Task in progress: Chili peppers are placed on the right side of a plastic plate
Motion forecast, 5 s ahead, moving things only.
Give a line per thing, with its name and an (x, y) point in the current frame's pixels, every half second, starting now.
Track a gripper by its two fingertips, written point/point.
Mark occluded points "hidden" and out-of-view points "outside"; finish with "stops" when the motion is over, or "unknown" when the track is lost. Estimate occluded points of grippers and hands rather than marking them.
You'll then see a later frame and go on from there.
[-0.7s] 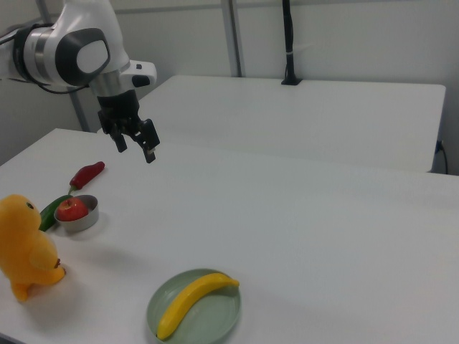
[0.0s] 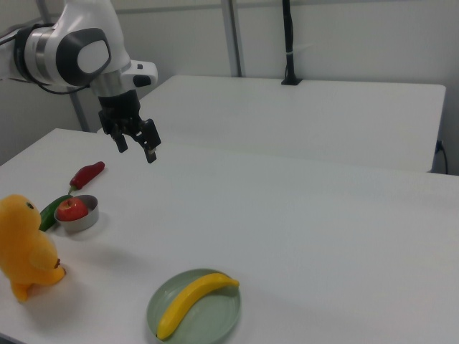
red chili pepper: (87, 176) (87, 176) (87, 176) (87, 176) (87, 176) (87, 176) (87, 176) (87, 176) (88, 174) (96, 165) (108, 153)
gripper: (152, 161)/(126, 151) (148, 160)/(122, 151) (146, 155)/(126, 142) (132, 146)/(113, 135) (110, 152)/(93, 141) (89, 163)/(71, 153) (88, 169)/(69, 160) (93, 175)/(74, 166) (90, 177)/(77, 172) (90, 175)/(82, 172) (109, 152)/(101, 148)

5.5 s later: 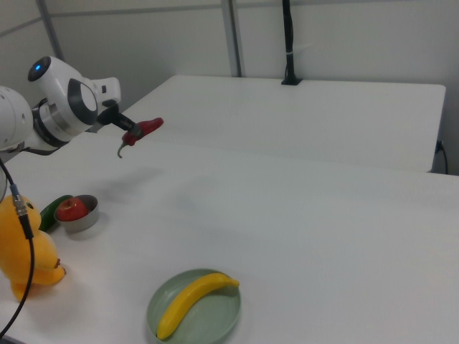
red chili pepper: (141, 132) (165, 154) (190, 176) (213, 228) (237, 280) (247, 304) (250, 312) (251, 317) (251, 322) stops
gripper: (143, 134)/(134, 130) (156, 160)/(146, 157) (195, 176)/(181, 175) (246, 228)/(229, 225) (250, 282)/(232, 278) (255, 309)/(237, 305) (265, 308)/(232, 300) (268, 290)/(228, 280) (229, 209)/(200, 197) (177, 178)/(150, 168) (142, 172)/(114, 165)

